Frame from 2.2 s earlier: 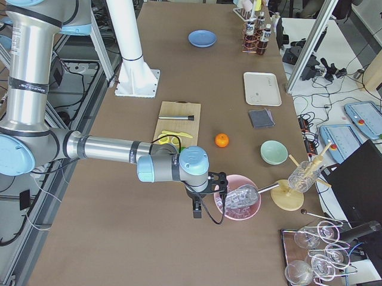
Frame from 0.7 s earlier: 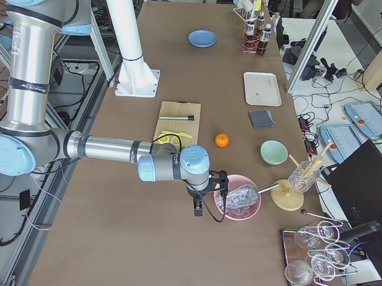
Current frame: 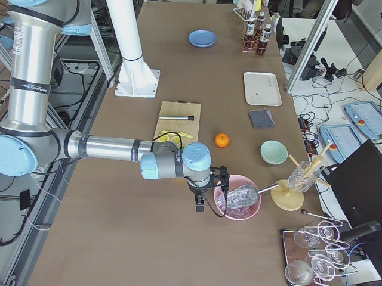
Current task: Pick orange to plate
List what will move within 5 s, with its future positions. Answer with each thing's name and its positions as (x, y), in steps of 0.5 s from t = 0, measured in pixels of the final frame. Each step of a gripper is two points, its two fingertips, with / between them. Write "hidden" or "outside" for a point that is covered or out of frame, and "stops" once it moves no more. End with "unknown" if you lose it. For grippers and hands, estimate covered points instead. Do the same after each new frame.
blue plate: (202, 39) (202, 39) (202, 39) (202, 39) (202, 39) (202, 39) (202, 39) (207, 42) (214, 45) (215, 64) (214, 76)
robot's left gripper: outside outside outside (215, 6)/(212, 9) (209, 23)/(207, 27) (206, 30)/(204, 33) (205, 33)/(205, 33) (206, 31)/(206, 31) (216, 35)/(216, 35) (220, 57)/(219, 57) (213, 72)/(213, 72)
robot's right gripper: (200, 186)/(200, 207) (203, 182)/(205, 202) (213, 169)/(217, 189) (218, 153)/(220, 171) (218, 146)/(220, 163) stops

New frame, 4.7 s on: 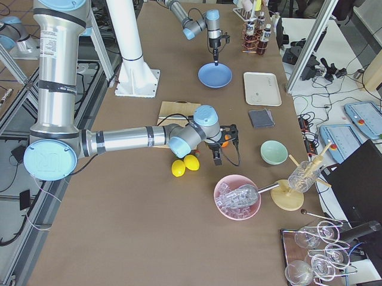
blue plate: (215, 75) (214, 78) (213, 80) stops
orange: (221, 140) (221, 140) (221, 140) (221, 140) (221, 140) (221, 140) (221, 140) (221, 140) (221, 140) (221, 128) (221, 110)
robot's left gripper: (216, 66)/(216, 66) (213, 72)/(213, 72) (219, 58)/(219, 61) (221, 28)/(219, 32) (223, 2)/(220, 6) outside stops
robot's right gripper: (218, 146)/(220, 162) (218, 146)/(220, 162) (221, 141)/(223, 157) (226, 130)/(228, 145) (228, 121)/(230, 134) (227, 125)/(230, 137) (225, 130)/(227, 142) (222, 131)/(224, 143) (222, 133)/(223, 146) (221, 134)/(222, 145) (222, 121)/(223, 131)

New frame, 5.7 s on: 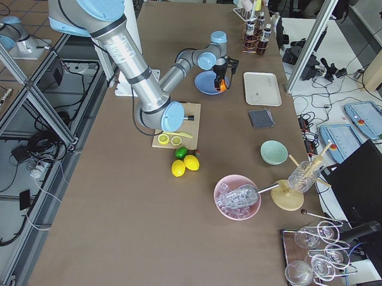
orange: (221, 86) (216, 82) (212, 78) stops
robot's right gripper: (221, 82)/(218, 90) (214, 73)/(211, 80) (213, 76)/(211, 82) (213, 77)/(211, 84) (216, 75)/(214, 83) (229, 76)/(228, 85) (238, 95)/(240, 105) (233, 128)/(239, 141) (218, 177)/(222, 196) (211, 195)/(212, 215) (213, 190)/(214, 211)

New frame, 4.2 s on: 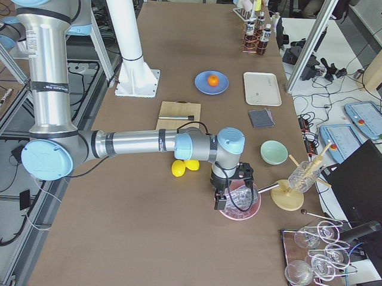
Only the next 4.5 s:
robot's right gripper: (214, 188)/(217, 207) (211, 194)/(212, 215) (213, 188)/(214, 209) (212, 185)/(213, 206) (212, 184)/(213, 205) (213, 184)/(214, 205) stops

